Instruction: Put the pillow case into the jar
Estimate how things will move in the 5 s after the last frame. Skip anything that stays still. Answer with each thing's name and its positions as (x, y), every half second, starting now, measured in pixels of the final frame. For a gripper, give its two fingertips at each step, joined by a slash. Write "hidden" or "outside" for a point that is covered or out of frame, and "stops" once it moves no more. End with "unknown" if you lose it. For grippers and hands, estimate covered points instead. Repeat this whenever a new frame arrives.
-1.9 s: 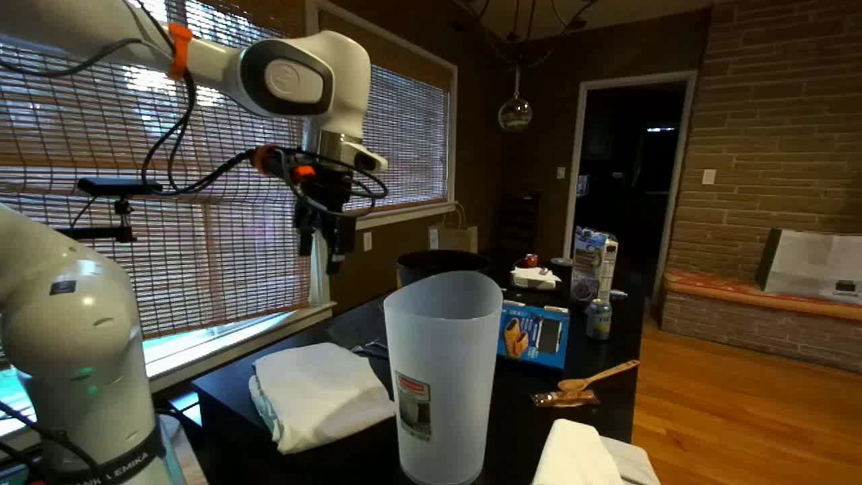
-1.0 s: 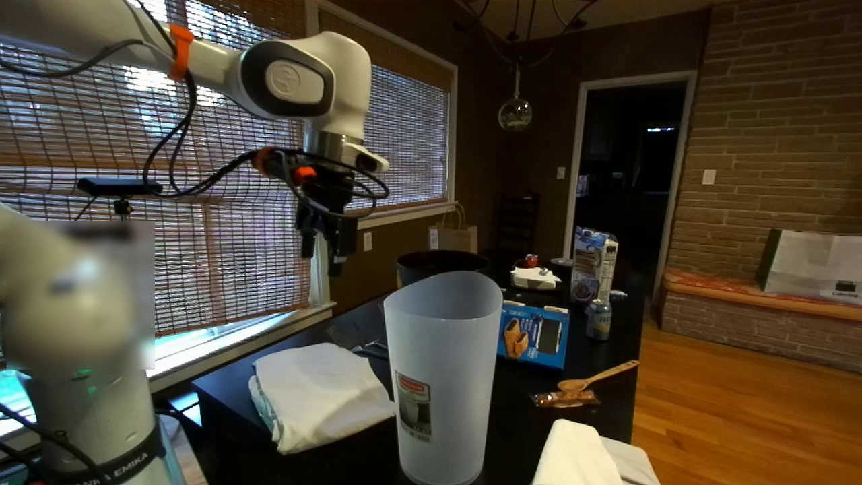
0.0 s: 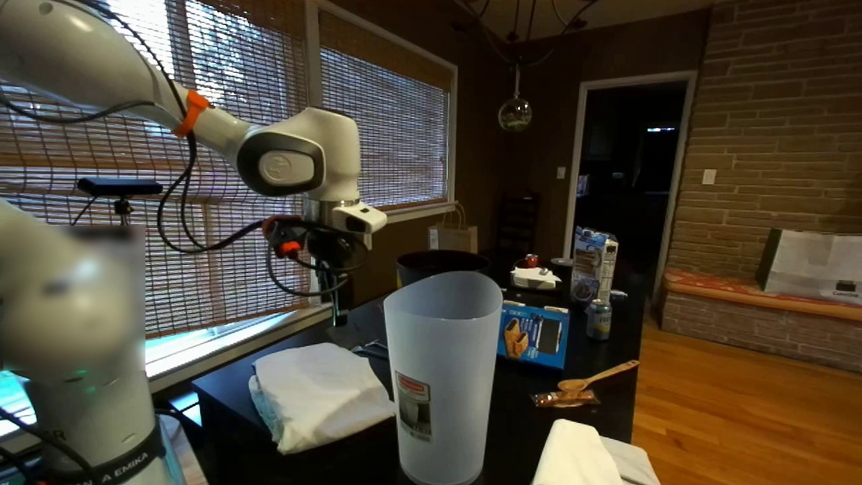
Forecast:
white pillow case: (319, 395) (319, 395) (319, 395) (319, 395) (319, 395) (319, 395) (319, 395) (319, 395) (318, 392) (319, 382) (313, 367)
gripper: (342, 325)/(329, 303) (340, 325)/(332, 306) (328, 339)/(319, 319) (311, 361)/(306, 338) (312, 378)/(309, 352) (334, 397)/(328, 369) (326, 426)/(324, 396) (299, 447)/(305, 415) (300, 437)/(301, 423) (319, 399)/(317, 396) (319, 350)/(317, 349)

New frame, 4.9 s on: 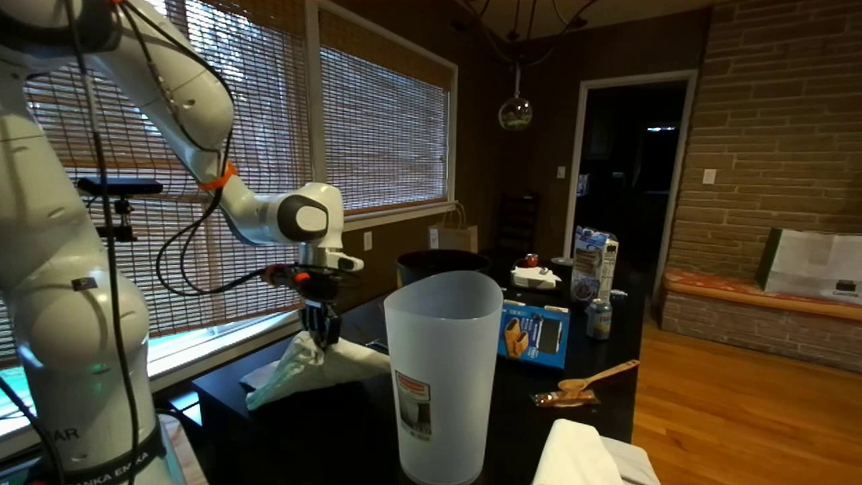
white pillow case: (314, 368) (306, 359) (306, 353) (332, 306) (349, 278) (364, 264) (374, 278) (377, 302) (381, 326) (381, 337) (386, 342)
gripper: (321, 357)/(318, 356) (313, 308)/(310, 308) (313, 298)/(310, 298) (333, 248)/(330, 249) (348, 208)/(344, 209) (371, 191)/(367, 193) (385, 206)/(382, 208) (400, 234)/(397, 236) (418, 263)/(414, 265) (434, 291)/(430, 292) (438, 319)/(434, 320)

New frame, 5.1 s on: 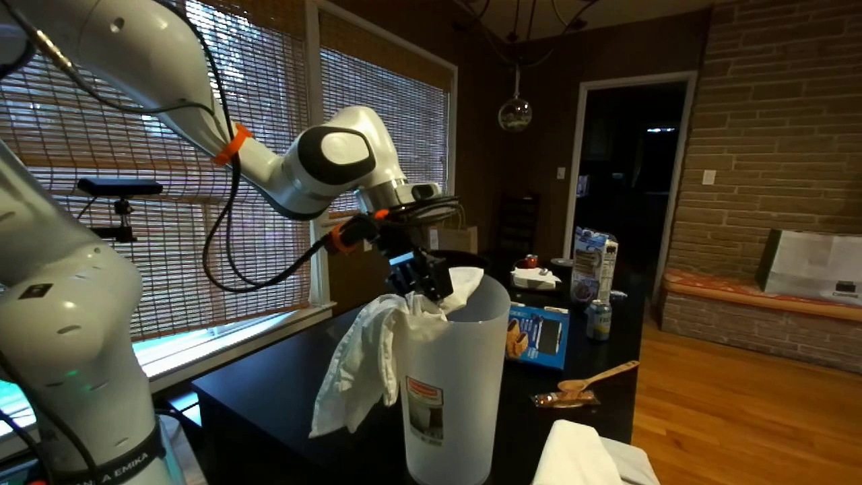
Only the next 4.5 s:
translucent plastic jar: (451, 379) (453, 379) (453, 380) (449, 379) (447, 379) (439, 383) stops
gripper: (438, 321)/(434, 322) (438, 324)/(434, 324) (442, 334)/(438, 335) (438, 349)/(434, 348) (439, 359)/(431, 357) (450, 351)/(424, 344) (458, 324)/(424, 318) (461, 291)/(428, 289) (438, 243)/(413, 241) (422, 232)/(402, 231)

